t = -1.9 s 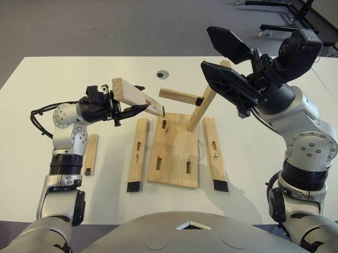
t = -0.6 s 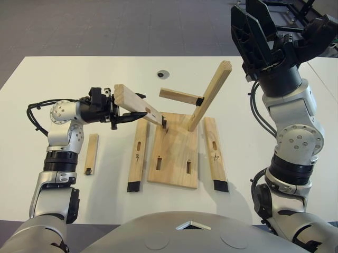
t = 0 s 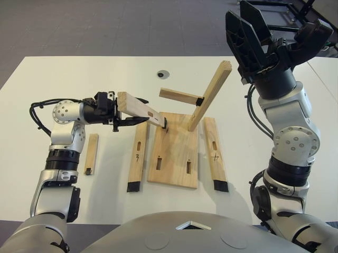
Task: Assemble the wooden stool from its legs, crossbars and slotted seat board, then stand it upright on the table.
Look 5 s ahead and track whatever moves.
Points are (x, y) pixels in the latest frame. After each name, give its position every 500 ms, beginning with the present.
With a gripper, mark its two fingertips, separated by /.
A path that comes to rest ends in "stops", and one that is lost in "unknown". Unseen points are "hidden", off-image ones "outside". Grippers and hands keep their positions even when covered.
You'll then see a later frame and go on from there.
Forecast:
slotted wooden seat board: (175, 149) (173, 155) (183, 170) (182, 172) (180, 174) (181, 176) (182, 177) stops
wooden leg marked 1: (142, 111) (138, 112) (136, 120) (136, 120) (136, 121) (136, 121) (137, 123) (138, 124) (138, 124) (140, 122) (144, 121)
wooden leg marked 2: (210, 95) (209, 102) (214, 111) (214, 113) (214, 116) (215, 117) (217, 119) stops
short wooden crossbar: (181, 97) (180, 103) (183, 116) (183, 118) (182, 120) (183, 122) (184, 123) stops
left gripper: (148, 102)/(149, 118) (145, 102)/(145, 118) (142, 109)/(139, 123) (140, 110)/(138, 124) (139, 111)/(137, 125) (139, 112)/(137, 126) (139, 114)/(137, 127) (139, 115)/(138, 128) (139, 115)/(138, 128) (141, 114)/(139, 127) (145, 114)/(143, 128)
right gripper: (228, 12)/(242, 1) (228, 12)/(242, 1) (226, 13)/(241, 3) (222, 28)/(239, 16) (219, 42)/(237, 29) (216, 48)/(236, 34) (214, 48)/(234, 35) (213, 52)/(234, 37) (212, 57)/(234, 40) stops

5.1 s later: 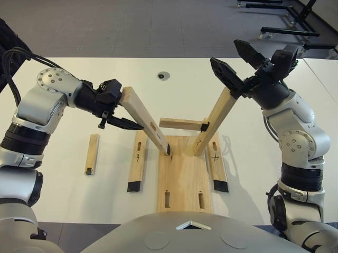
slotted wooden seat board: (184, 179) (177, 178) (177, 178) (176, 178) (176, 177) (175, 177) (169, 176) (163, 174) (157, 178) stops
wooden leg marked 1: (145, 121) (146, 120) (146, 120) (147, 118) (146, 118) (144, 117) (140, 116) (136, 114) (124, 122) (124, 121) (129, 119)
wooden leg marked 2: (218, 120) (215, 121) (214, 121) (213, 121) (210, 120) (207, 119) (203, 121) (200, 123) (191, 123) (190, 122) (195, 122)
short wooden crossbar: (184, 124) (183, 124) (182, 124) (181, 124) (178, 124) (174, 124) (170, 124) (166, 124) (157, 128) (156, 127) (161, 125)
wooden leg marked 3: (138, 155) (138, 155) (138, 155) (138, 155) (137, 155) (137, 156) (135, 156) (134, 156) (114, 155) stops
left gripper: (146, 114)/(144, 128) (149, 114)/(146, 128) (149, 114)/(146, 128) (149, 110)/(147, 124) (147, 109)/(145, 123) (145, 109)/(143, 122) (142, 108)/(139, 124) (138, 106)/(135, 126) (140, 117)/(136, 144) (139, 110)/(137, 138) (143, 96)/(142, 126)
right gripper: (211, 58)/(234, 40) (213, 59)/(236, 42) (212, 60)/(235, 44) (209, 61)/(231, 44) (200, 64)/(224, 41) (191, 66)/(217, 38) (185, 74)/(210, 41) (180, 83)/(203, 46) (168, 95)/(186, 57) (195, 42)/(210, 0) (197, 0)/(217, 0)

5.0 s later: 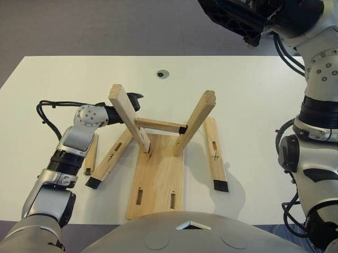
left gripper: (143, 96)/(142, 126) (101, 52)/(131, 79) (59, 7)/(120, 32) (120, 38)/(151, 81) (33, 0)/(105, 16) (49, 24)/(108, 40) (63, 35)/(116, 47) (65, 34)/(118, 47) (67, 33)/(120, 47) (65, 29)/(119, 44) (56, 26)/(112, 39)
right gripper: (197, 0)/(217, 0) (197, 25)/(218, 10) (197, 50)/(220, 20) (191, 57)/(219, 30) (173, 41)/(201, 0) (142, 72)/(160, 21) (143, 113)/(144, 69) (142, 118)/(142, 76) (143, 124)/(142, 84) (148, 125)/(147, 86) (138, 94)/(146, 46)

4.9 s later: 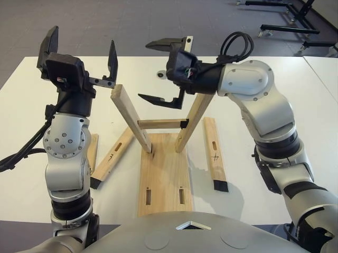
slotted wooden seat board: (165, 175) (166, 175) (167, 175) (168, 175) (168, 175) (168, 175) (168, 175) (168, 173) (167, 169) (162, 163) (160, 160)
wooden leg marked 1: (131, 119) (132, 120) (133, 120) (133, 120) (133, 120) (133, 120) (133, 119) (134, 117) (136, 112) (137, 104) (137, 100)
wooden leg marked 2: (195, 116) (196, 116) (197, 116) (197, 115) (197, 115) (197, 115) (196, 115) (195, 114) (194, 111) (193, 108) (193, 105)
short wooden crossbar: (163, 124) (164, 124) (164, 124) (165, 124) (165, 124) (165, 124) (164, 124) (164, 122) (165, 118) (164, 112) (164, 109)
left gripper: (57, 26)/(112, 40) (54, 25)/(110, 39) (51, 23)/(108, 37) (42, 38)/(94, 52) (40, 67)/(83, 80) (71, 72)/(109, 86) (78, 76)/(113, 91) (84, 76)/(118, 92) (88, 71)/(122, 88) (92, 64)/(125, 80) (95, 61)/(127, 77)
right gripper: (138, 94)/(145, 46) (140, 94)/(149, 46) (143, 93)/(153, 47) (178, 83)/(191, 45) (233, 72)/(249, 49) (217, 89)/(229, 68) (213, 94)/(223, 72) (210, 96)/(219, 73) (208, 95)/(217, 70) (205, 96)/(215, 71) (204, 94)/(215, 69)

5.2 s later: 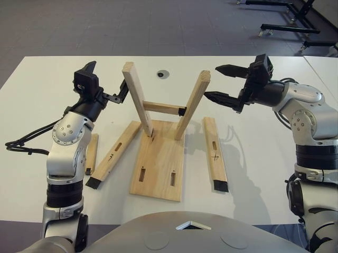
slotted wooden seat board: (161, 159) (186, 162) (186, 162) (185, 163) (175, 160) (175, 160) (170, 156) (170, 144) stops
wooden leg marked 1: (137, 99) (154, 108) (154, 108) (151, 111) (144, 106) (145, 106) (148, 99) (146, 90) stops
wooden leg marked 2: (193, 105) (210, 103) (210, 103) (206, 105) (201, 103) (202, 104) (203, 103) (199, 91) stops
short wooden crossbar: (164, 109) (182, 112) (182, 112) (178, 115) (172, 112) (173, 112) (175, 108) (172, 98) stops
left gripper: (96, 61)/(127, 77) (87, 42)/(124, 64) (71, 0)/(127, 0) (131, 47)/(163, 56) (94, 18)/(128, 16) (148, 111)/(161, 134) (154, 111)/(168, 130) (157, 99)/(172, 122) (91, 101)/(120, 108) (72, 148)/(101, 145) (79, 155)/(100, 154)
right gripper: (204, 93)/(215, 69) (221, 57)/(233, 28) (219, 0)/(238, 0) (184, 66)/(194, 38) (234, 22)/(236, 0) (194, 142)/(186, 119) (183, 151)/(182, 128) (190, 134)/(190, 111) (203, 113)/(209, 95) (196, 133)/(202, 115) (196, 131)/(202, 113)

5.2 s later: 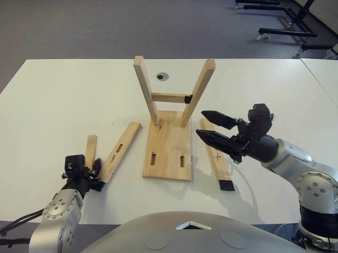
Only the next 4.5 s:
short wooden crossbar: (90, 155) (87, 151) (128, 33) (141, 37) (153, 40) (160, 43) (160, 47) (177, 72) (198, 102) (220, 132)
left gripper: (81, 158)/(99, 158) (77, 154)/(92, 153) (113, 36)/(126, 49) (127, 42)/(140, 54) (141, 47)/(153, 59) (147, 51)/(159, 63) (147, 49)/(160, 62) (115, 51)/(132, 62) (75, 53)/(97, 62) (34, 56)/(62, 62)
right gripper: (196, 131)/(201, 112) (193, 128)/(200, 108) (168, 52)/(178, 43) (164, 30)/(174, 27) (160, 8)/(170, 11) (163, 3)/(172, 8) (167, 3)/(176, 8) (183, 34)/(191, 37) (201, 73)/(208, 74) (219, 111)/(225, 110)

